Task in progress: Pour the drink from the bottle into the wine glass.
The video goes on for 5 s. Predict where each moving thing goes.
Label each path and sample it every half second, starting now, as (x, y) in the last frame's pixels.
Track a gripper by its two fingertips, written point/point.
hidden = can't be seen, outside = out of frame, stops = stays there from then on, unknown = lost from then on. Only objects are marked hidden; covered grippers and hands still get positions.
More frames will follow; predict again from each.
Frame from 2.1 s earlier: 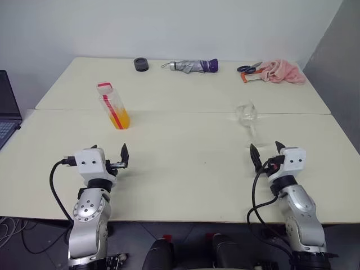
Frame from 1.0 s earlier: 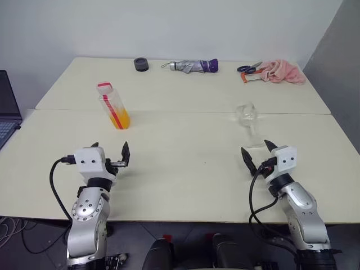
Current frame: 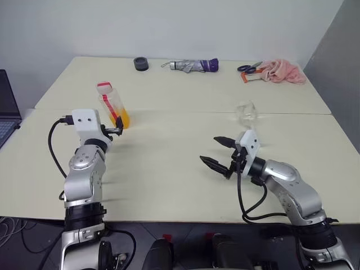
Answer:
clear bottle of orange drink: (114, 107) (114, 107) (114, 107) (114, 107) (117, 107) (137, 111) (190, 135) (200, 152) (202, 150) (201, 147) (200, 144)
bottle cap with red stripe: (105, 88) (105, 88) (105, 88) (105, 88) (107, 87) (129, 91) (187, 113) (202, 134) (204, 132) (202, 129) (201, 126)
left gripper: (91, 117)/(120, 116) (94, 108)/(122, 106) (96, 99)/(124, 97) (97, 94)/(125, 92) (103, 96)/(123, 94) (126, 98)/(144, 100) (196, 120)/(204, 131) (210, 141)/(213, 154) (212, 140)/(214, 152) (211, 137)/(214, 149) (210, 134)/(213, 145)
right gripper: (200, 156)/(213, 138) (192, 150)/(206, 131) (186, 146)/(201, 126) (179, 144)/(193, 123) (182, 143)/(196, 123) (192, 140)/(208, 119) (216, 142)/(231, 118) (199, 140)/(214, 117) (195, 140)/(209, 117) (200, 140)/(212, 116) (205, 140)/(215, 115)

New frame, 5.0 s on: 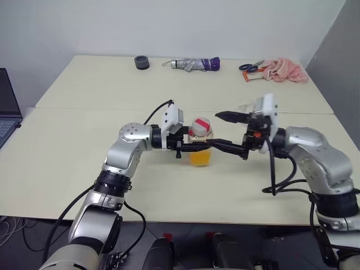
right gripper: (205, 140)/(215, 115) (194, 131)/(213, 111) (186, 129)/(202, 114) (189, 137)/(198, 119) (188, 142)/(200, 118) (186, 131)/(207, 111) (185, 132)/(201, 116) (188, 132)/(199, 118) (190, 130)/(205, 113) (190, 129)/(208, 110) (187, 134)/(205, 114)

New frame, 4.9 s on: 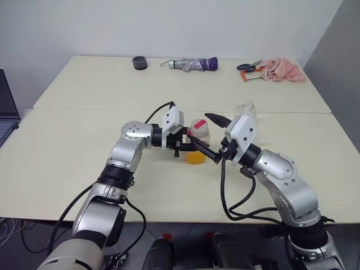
right gripper: (187, 135)/(204, 114) (190, 131)/(208, 112) (194, 132)/(211, 112) (196, 134)/(212, 114) (198, 137)/(213, 116) (190, 130)/(206, 110) (190, 128)/(206, 108) (192, 130)/(208, 110) (193, 131)/(209, 112) stops

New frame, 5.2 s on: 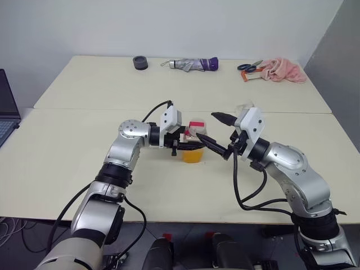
right gripper: (196, 133)/(211, 114) (201, 140)/(215, 119) (198, 134)/(212, 112) (194, 131)/(206, 111) (190, 128)/(200, 112) (190, 126)/(198, 112) (191, 126)/(199, 112) (192, 129)/(200, 113) (192, 129)/(202, 111) (192, 130)/(204, 109) (194, 131)/(205, 111)

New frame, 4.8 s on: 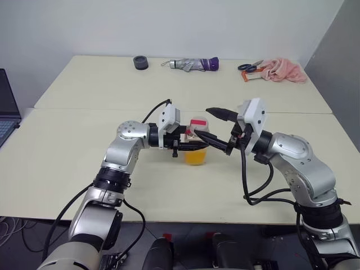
clear bottle of orange drink: (196, 142) (196, 143) (196, 143) (196, 143) (195, 143) (195, 143) (186, 136) (171, 124) (116, 105) stops
bottle cap with red stripe: (199, 124) (199, 125) (199, 125) (199, 126) (197, 126) (202, 121) (240, 142) (271, 158) hidden (276, 160) (276, 160)
left gripper: (207, 134)/(210, 145) (207, 134)/(209, 145) (206, 135)/(209, 146) (206, 135)/(209, 146) (205, 135)/(208, 146) (206, 135)/(209, 146) (195, 125)/(200, 136) (175, 111)/(183, 120) (105, 92)/(125, 93) (103, 94)/(123, 96) (101, 95)/(131, 97)
right gripper: (193, 130)/(205, 110) (192, 132)/(203, 112) (189, 134)/(200, 114) (188, 134)/(198, 113) (190, 129)/(196, 115) (195, 121)/(202, 112) (232, 137)/(246, 126) (263, 142)/(282, 130) (180, 142)/(192, 119) (165, 142)/(178, 120) (163, 142)/(176, 120)

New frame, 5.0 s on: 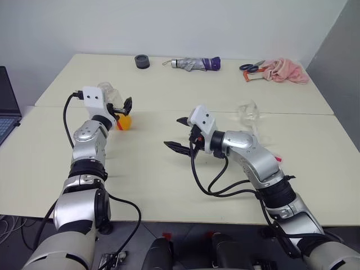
clear bottle of orange drink: (115, 107) (115, 107) (115, 107) (119, 107) (109, 109) (109, 109) (108, 109) (105, 110) (109, 109) (107, 110) (104, 111)
bottle cap with red stripe: (276, 160) (276, 160) hidden hidden (271, 158) (271, 158) (270, 158) (269, 157) (271, 158) (268, 156) (267, 156)
clear wine glass: (249, 123) (249, 123) (249, 123) (249, 123) (249, 123) (249, 123) (238, 109) (214, 79) (207, 96) (213, 113) (191, 121)
left gripper: (101, 95)/(131, 97) (98, 104)/(128, 105) (94, 115)/(123, 118) (145, 140)/(162, 156) (181, 143)/(186, 170) (187, 142)/(189, 170) (182, 137)/(187, 162) (164, 127)/(177, 146) (157, 129)/(170, 148) (157, 140)/(168, 159) (141, 127)/(156, 145)
right gripper: (163, 142)/(176, 120) (165, 147)/(177, 124) (181, 157)/(192, 136) (210, 134)/(226, 117) (242, 119)/(250, 115) (242, 132)/(251, 125) (235, 120)/(240, 117) (214, 96)/(218, 93) (205, 111)/(209, 109) (206, 124)/(211, 123) (183, 134)/(190, 132)

